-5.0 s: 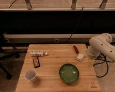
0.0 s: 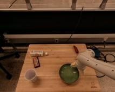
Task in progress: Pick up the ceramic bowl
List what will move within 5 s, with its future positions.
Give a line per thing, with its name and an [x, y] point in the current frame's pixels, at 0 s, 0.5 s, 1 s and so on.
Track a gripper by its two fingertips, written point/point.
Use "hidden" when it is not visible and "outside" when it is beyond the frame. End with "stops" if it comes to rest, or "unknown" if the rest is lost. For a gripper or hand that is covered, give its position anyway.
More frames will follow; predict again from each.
green ceramic bowl: [69, 74] [69, 74] [69, 74] [69, 74] [69, 74] [69, 74] [69, 74] [69, 74] [69, 73] [69, 71] [69, 67]
robot's right gripper: [82, 74]/[71, 67] [83, 75]/[71, 68] [82, 75]/[71, 68] [82, 75]/[71, 68] [82, 75]/[71, 68] [82, 74]/[70, 68] [81, 74]/[70, 68] [81, 74]/[70, 68] [79, 74]/[73, 71] [77, 73]/[76, 73] [77, 72]/[77, 72]

